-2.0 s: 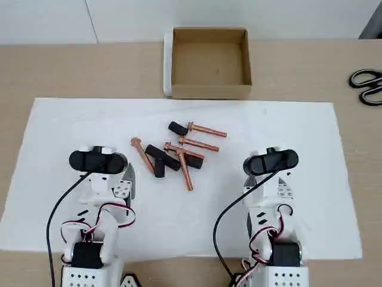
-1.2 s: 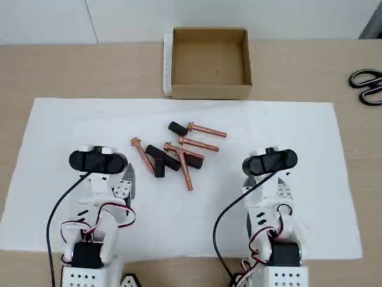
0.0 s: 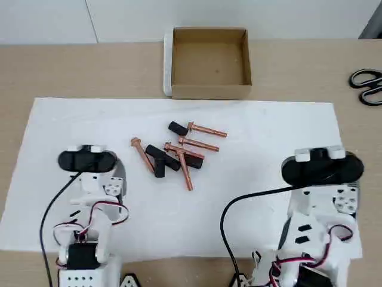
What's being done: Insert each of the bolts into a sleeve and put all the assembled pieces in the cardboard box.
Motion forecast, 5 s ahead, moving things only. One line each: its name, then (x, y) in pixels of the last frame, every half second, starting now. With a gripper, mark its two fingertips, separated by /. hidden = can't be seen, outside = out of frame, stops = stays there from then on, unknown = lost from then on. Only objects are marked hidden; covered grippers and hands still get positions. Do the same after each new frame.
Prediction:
copper bolt: (143, 155) (143, 155) (143, 155) (143, 155) (143, 155) (143, 155) (142, 156) (139, 158) (138, 159) stops
left gripper: (114, 160)/(119, 159) (82, 152)/(87, 152) (73, 154)/(79, 153) (87, 164)/(93, 163) (95, 171)/(101, 170) stops
right gripper: (301, 182)/(310, 182) (259, 142)/(272, 138) (210, 134)/(227, 127) (174, 147)/(190, 139) (147, 164)/(165, 155) (146, 165)/(164, 157) (146, 165)/(165, 159) (145, 167)/(166, 161) (144, 166)/(165, 160) (143, 166)/(163, 158) (140, 168)/(161, 160)

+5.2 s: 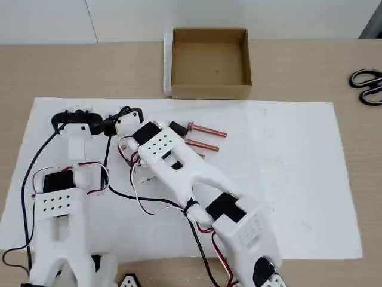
left gripper: (98, 173)/(103, 172) (99, 174)/(105, 174) (100, 175)/(105, 174) (100, 175)/(105, 174) (100, 175)/(105, 174) (100, 175)/(105, 174) (100, 175)/(105, 174) (100, 175)/(105, 174) (100, 173)/(105, 173) (99, 168)/(104, 167) (98, 163)/(104, 162)
right gripper: (139, 169)/(160, 161) (143, 165)/(154, 160) (143, 158)/(153, 154) (187, 116)/(198, 114) (228, 134)/(238, 134) (229, 149)/(240, 149) (223, 157)/(233, 156) (221, 156)/(231, 155) (223, 156)/(233, 155) (231, 144)/(241, 144) (239, 133)/(250, 134)

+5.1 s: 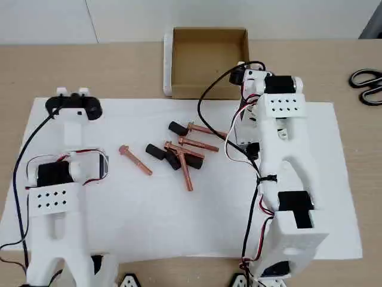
copper bolt: (135, 160) (135, 160) (135, 160) (135, 161) (133, 163) (128, 155) (125, 163) (127, 166) (127, 165) (126, 165) (125, 147)
left gripper: (98, 161)/(104, 161) (108, 163)/(117, 160) (119, 164)/(131, 159) (126, 166)/(139, 160) (128, 164)/(136, 160) (124, 155)/(132, 153) (123, 159)/(131, 163) (124, 158)/(133, 162) (124, 157)/(134, 160) (124, 159)/(133, 162) (122, 145)/(131, 148)

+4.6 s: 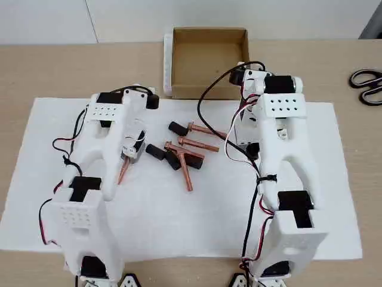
black sleeve: hidden hidden hidden hidden hidden (266, 155) (246, 159) (230, 166) (215, 173) (208, 176) (206, 177)
copper bolt: (126, 165) (125, 142) (113, 132) (106, 136) (98, 138) (90, 135) (110, 127) (138, 126) (166, 126) (184, 131) (192, 136)
left gripper: (124, 159)/(133, 163) (122, 141)/(131, 145) (110, 126)/(119, 129) (101, 132)/(112, 135) (93, 134)/(105, 136) (84, 132)/(98, 132) (104, 124)/(119, 122) (132, 123)/(147, 121) (160, 121)/(175, 121) (178, 125)/(193, 126) (184, 130)/(199, 132)
right gripper: (241, 131)/(252, 132) (241, 130)/(252, 131) (263, 121)/(275, 120) (266, 146)/(279, 144) (265, 160)/(279, 157) (259, 155)/(275, 154) (237, 158)/(253, 155) (222, 166)/(237, 162) (207, 173)/(222, 169) (199, 177)/(214, 172) (197, 178)/(212, 173)

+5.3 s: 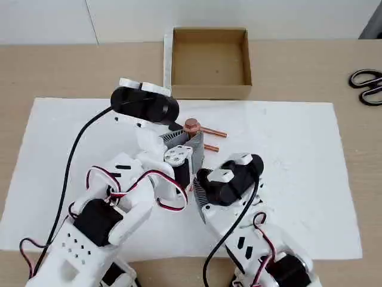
copper bolt: (192, 136) (195, 138) (197, 142) (197, 147) (196, 153) (196, 157) (195, 159) (195, 162) (195, 164) (195, 167) (196, 169)
left gripper: (184, 130)/(199, 132) (188, 133)/(204, 134) (191, 137)/(206, 139) (191, 144)/(205, 145) (190, 150)/(204, 151) (190, 155)/(204, 155) (189, 156)/(204, 157) (189, 159)/(204, 160) (189, 161)/(204, 163) (189, 164)/(204, 165) (189, 166)/(204, 168)

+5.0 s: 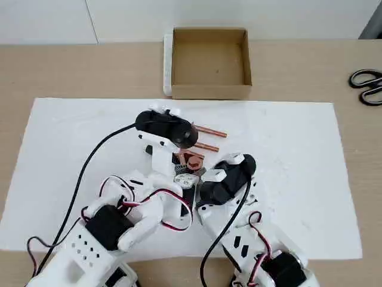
black sleeve: hidden hidden (205, 181) (217, 169) (238, 117) hidden hidden hidden hidden hidden (241, 73)
copper bolt: (196, 169) (202, 176) hidden (216, 164) (237, 112) hidden hidden hidden hidden hidden (241, 67)
left gripper: (189, 166)/(204, 168) (187, 169)/(210, 178) (180, 151)/(210, 157) (147, 151)/(173, 147) (115, 158)/(137, 151) (106, 163)/(124, 157) (107, 165)/(125, 158) (107, 167)/(125, 160) (107, 167)/(125, 160) (94, 166)/(112, 159) (73, 164)/(92, 156)
right gripper: (195, 185)/(209, 179) (197, 181)/(212, 176) (196, 181)/(211, 176) (207, 168)/(223, 165) (229, 117)/(245, 113) (234, 82)/(249, 78) (228, 71)/(242, 68) (222, 60)/(235, 59) (221, 47)/(242, 44) (202, 46)/(222, 41) (173, 67)/(192, 60)

